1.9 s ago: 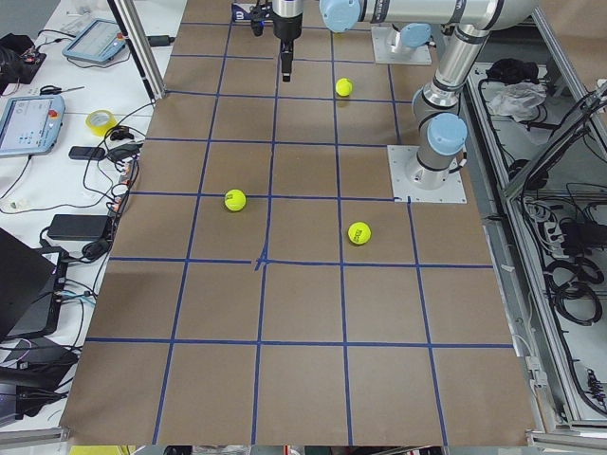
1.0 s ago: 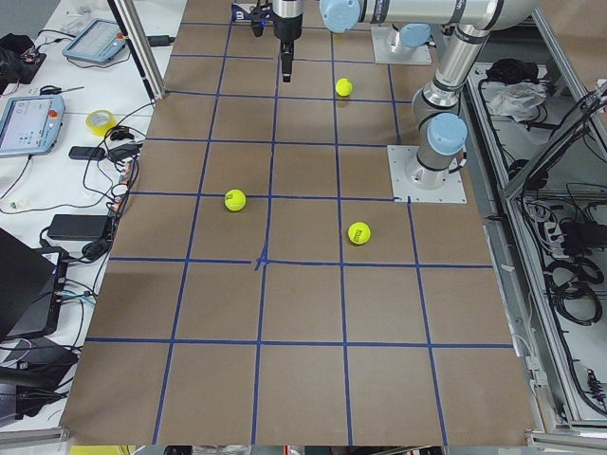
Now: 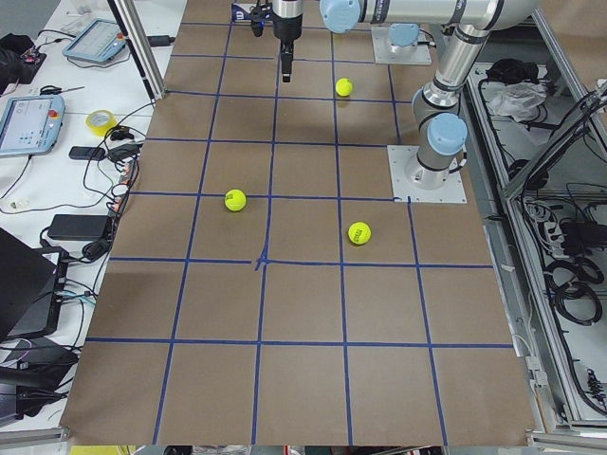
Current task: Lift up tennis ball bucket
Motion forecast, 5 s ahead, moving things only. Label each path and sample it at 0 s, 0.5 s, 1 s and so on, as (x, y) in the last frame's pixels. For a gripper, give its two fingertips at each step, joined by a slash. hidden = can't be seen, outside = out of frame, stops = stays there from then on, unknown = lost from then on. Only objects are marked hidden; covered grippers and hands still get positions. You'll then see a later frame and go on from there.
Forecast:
white and blue tennis ball can: (255, 13) (255, 13) (255, 13) (254, 11) (254, 10) (252, 14) (249, 28) (252, 49) (259, 74) (265, 98) (265, 101)
robot's left gripper: (286, 83)/(286, 64) (286, 84)/(286, 64) (285, 83)/(285, 64) (285, 84)/(285, 64) (285, 84)/(286, 64) (285, 84)/(286, 64) (285, 84)/(285, 64) (284, 85)/(284, 66) (281, 92)/(279, 72) stops
robot's right gripper: outside (255, 4)/outside (253, 17)/(254, 6) (255, 24)/(256, 13) (255, 22)/(256, 14) (254, 15)/(253, 8) (253, 33)/(248, 26) (257, 58)/(247, 52) (263, 83)/(249, 79) (272, 105)/(257, 105) (274, 109)/(259, 108)

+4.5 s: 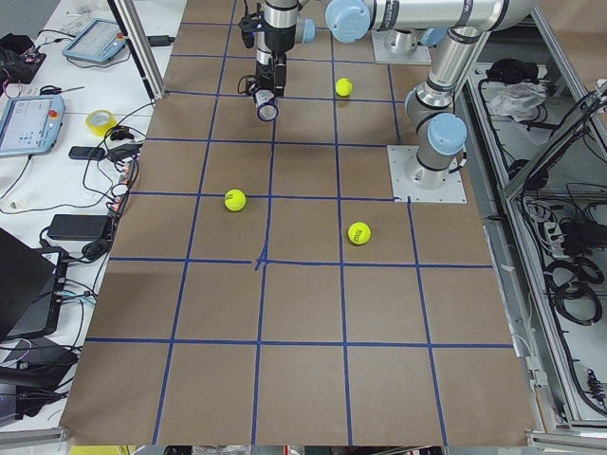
white and blue tennis ball can: (266, 99) (265, 101) (264, 103) (264, 105) (257, 105) stops
robot's left gripper: (279, 95)/(276, 74) (279, 96)/(277, 75) (280, 96)/(277, 75) (280, 96)/(278, 75) (281, 95)/(278, 74) (280, 99)/(279, 77) (266, 102)/(266, 77) (248, 111)/(247, 85) (245, 120)/(242, 95) (248, 123)/(245, 99) (253, 120)/(249, 96)
robot's right gripper: (272, 105)/(257, 105) (274, 109)/(259, 108) (275, 110)/(259, 108) (276, 106)/(254, 103) (270, 86)/(248, 81) (264, 43)/(244, 36) (272, 11)/(254, 2) outside outside stops

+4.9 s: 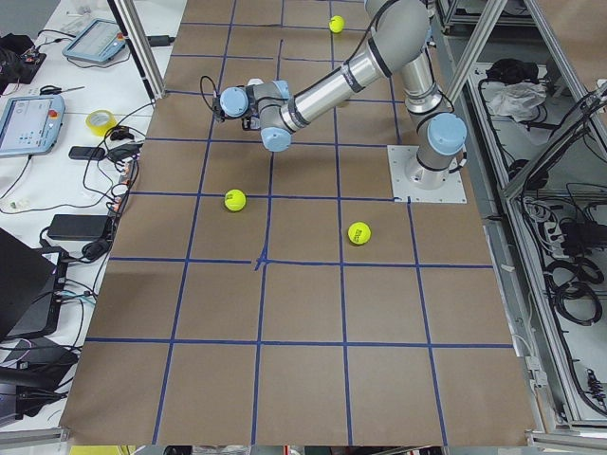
white and blue tennis ball can: (254, 104) (249, 102) (244, 99) (238, 96) (232, 95) (230, 96) (236, 98) (241, 100) stops
robot's left gripper: (252, 120)/(249, 96) (255, 119)/(251, 99) (250, 108)/(249, 104) (232, 92)/(232, 92) (225, 78)/(225, 78) (229, 82)/(229, 82) (233, 82)/(233, 82) (235, 82)/(236, 66) (242, 71)/(242, 53) (252, 72)/(255, 54) (265, 79)/(268, 59)

